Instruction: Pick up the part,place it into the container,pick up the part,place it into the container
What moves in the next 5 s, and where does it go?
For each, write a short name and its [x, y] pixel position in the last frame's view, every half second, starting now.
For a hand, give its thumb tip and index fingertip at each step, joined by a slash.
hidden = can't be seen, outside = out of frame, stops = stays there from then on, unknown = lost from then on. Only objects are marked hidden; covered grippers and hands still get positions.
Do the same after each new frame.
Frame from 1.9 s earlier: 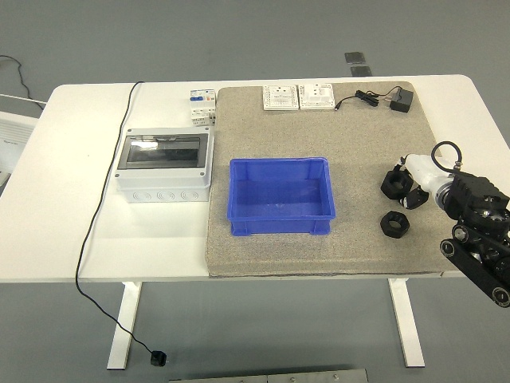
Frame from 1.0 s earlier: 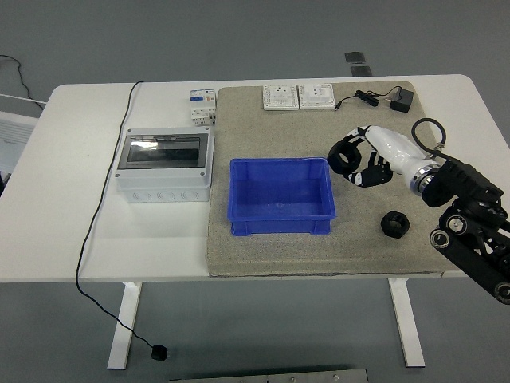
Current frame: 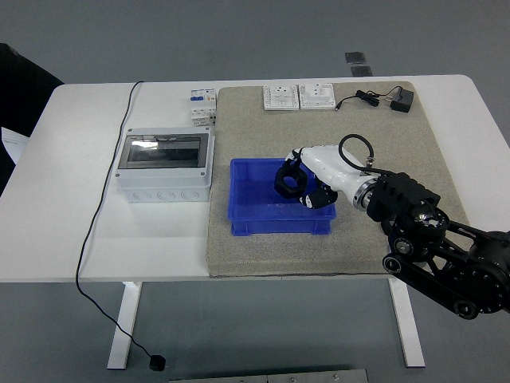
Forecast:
large black hex nut: [291, 181] [296, 184] [279, 179] [272, 178] stops
small black hex nut: [395, 224] [395, 224] [395, 224] [395, 224] [395, 224] [394, 224] [396, 223] [396, 223] [399, 218] [343, 179] [275, 172]
white and black robot hand: [301, 199]/[284, 166] [305, 201]/[289, 169] [303, 199]/[290, 168] [356, 183]/[349, 148] [393, 227]/[383, 192] [390, 233]/[385, 198] [388, 238]/[385, 204] [391, 238]/[391, 211] [395, 232]/[395, 207] [343, 194]/[338, 166] [278, 187]/[268, 159]
human hand on the left: outside outside [21, 53]/[3, 73] [69, 53]/[61, 69] [139, 69]/[140, 81] [168, 34]/[169, 42] [169, 39]/[169, 46] stops
human hand on the right: outside outside [145, 3]/[151, 10] [186, 10]/[191, 13] [253, 23]/[256, 28] [297, 51]/[300, 56] [294, 43]/[298, 48] [282, 45]/[285, 51] [277, 46]/[281, 50] [276, 45]/[281, 44] [275, 44]/[281, 41]

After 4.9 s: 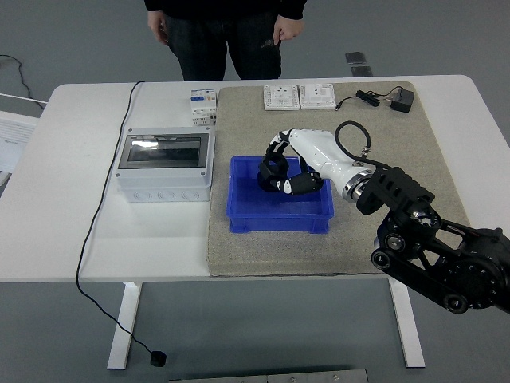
small black hex nut: [273, 168] [283, 188] [278, 199] [254, 197] [249, 196] stops
white and black robot hand: [276, 184]/[266, 155] [287, 203]/[275, 174] [290, 205]/[279, 167] [329, 170]/[337, 135] [380, 168]/[390, 153] [396, 169]/[403, 163] [404, 164]/[411, 160] [411, 161]/[417, 158] [417, 159]/[422, 156] [429, 154]/[434, 151] [441, 146]/[446, 143]
human hand on the left: [166, 39]/[167, 46] [165, 37]/[167, 44] outside outside [10, 65]/[2, 77] outside outside outside outside outside outside
human hand on the right: [275, 44]/[281, 41] [275, 44]/[280, 40] [237, 56]/[242, 53] [152, 63]/[158, 63] outside outside outside outside outside outside outside

